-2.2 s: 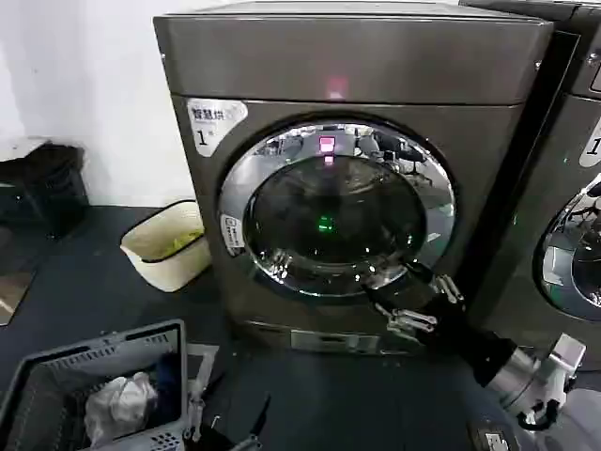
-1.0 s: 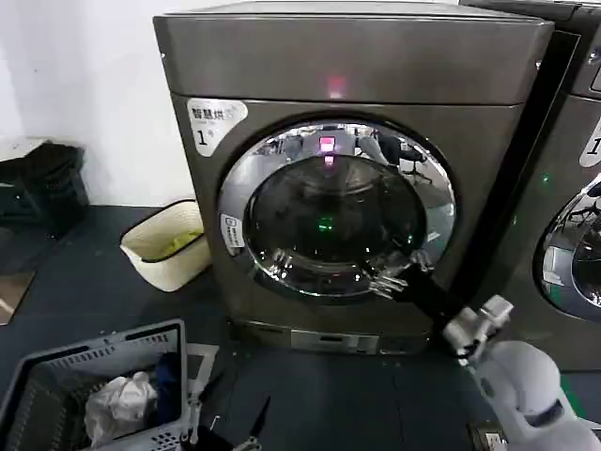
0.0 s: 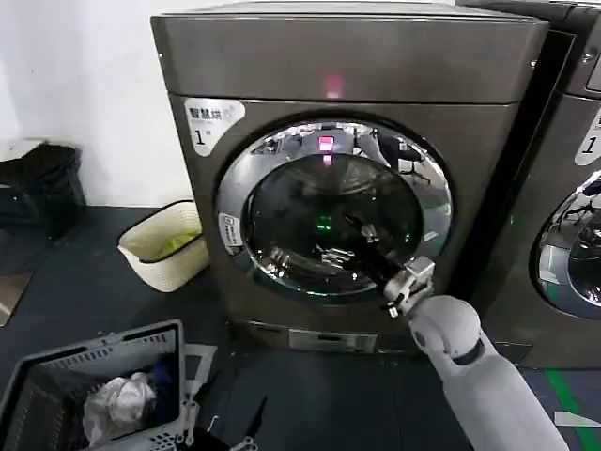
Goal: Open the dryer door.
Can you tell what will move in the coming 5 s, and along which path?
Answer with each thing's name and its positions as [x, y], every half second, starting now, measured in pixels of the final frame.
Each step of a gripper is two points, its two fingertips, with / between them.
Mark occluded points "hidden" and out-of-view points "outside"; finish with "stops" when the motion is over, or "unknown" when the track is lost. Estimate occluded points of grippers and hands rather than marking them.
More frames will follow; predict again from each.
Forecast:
round glass dryer door: [336, 210] [336, 210] [336, 210] [336, 210] [336, 210] [336, 210] [335, 210] [332, 216] [331, 228] [330, 241] [333, 254]
left gripper: [221, 369]/[266, 396] [221, 368]/[265, 395] [218, 367]/[264, 392] [216, 365]/[263, 391] [216, 363]/[261, 389] [216, 362]/[260, 388] [215, 361]/[259, 386] [214, 361]/[260, 386] [215, 362]/[261, 387] [175, 356]/[230, 375] [141, 323]/[191, 342]
right gripper: [308, 246]/[345, 215] [287, 248]/[324, 220] [264, 246]/[301, 216] [244, 241]/[281, 214] [226, 235]/[263, 212] [223, 237]/[257, 210] [221, 245]/[254, 218] [216, 270]/[248, 238] [214, 302]/[240, 257] [218, 323]/[244, 272] [236, 354]/[253, 294]

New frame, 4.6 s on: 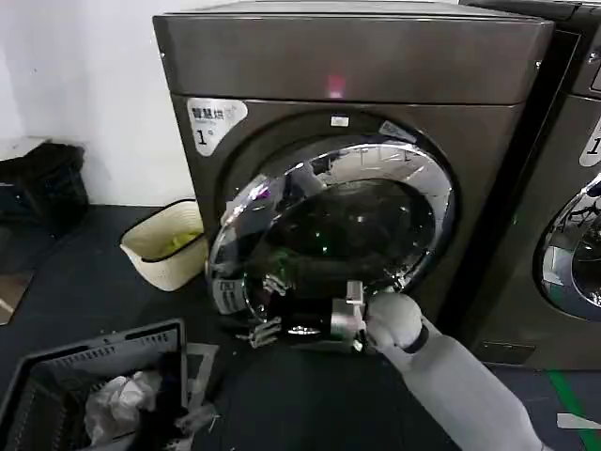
round glass dryer door: [330, 243] [334, 257] [339, 272] [347, 282] [350, 284] [375, 300] [413, 317] [476, 327] [527, 330] [550, 321] [559, 312]
left gripper: [167, 355]/[224, 372] [134, 316]/[183, 334] [117, 280]/[157, 302] [177, 261]/[207, 293] [235, 268]/[261, 312] [285, 282]/[315, 325] [337, 295]/[369, 335] [398, 301]/[427, 350] [453, 306]/[477, 360] [487, 306]/[508, 360] [493, 303]/[523, 351]
right gripper: [219, 327]/[244, 274] [240, 361]/[255, 299] [268, 400]/[270, 329] [309, 403]/[304, 338] [362, 395]/[354, 330] [438, 404]/[446, 343] [502, 414]/[526, 358] outside outside outside outside

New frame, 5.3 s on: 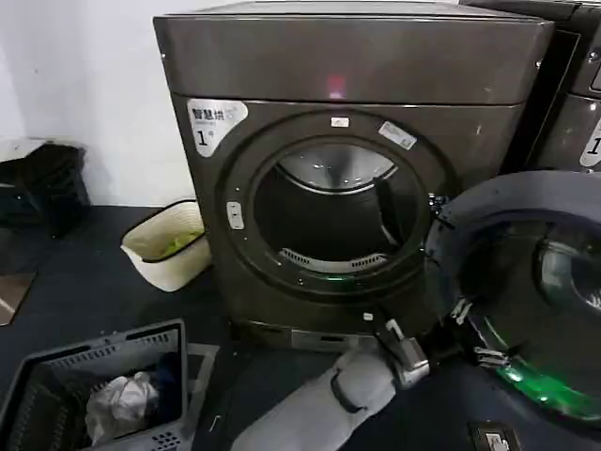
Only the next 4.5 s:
left gripper: [491, 297]/[527, 343] [497, 305]/[531, 345] [474, 302]/[505, 351] [365, 303]/[394, 345] [238, 306]/[264, 335] [153, 339]/[180, 357] [125, 375]/[150, 386] [123, 392]/[139, 404] [118, 391]/[129, 400] [117, 389]/[124, 395]

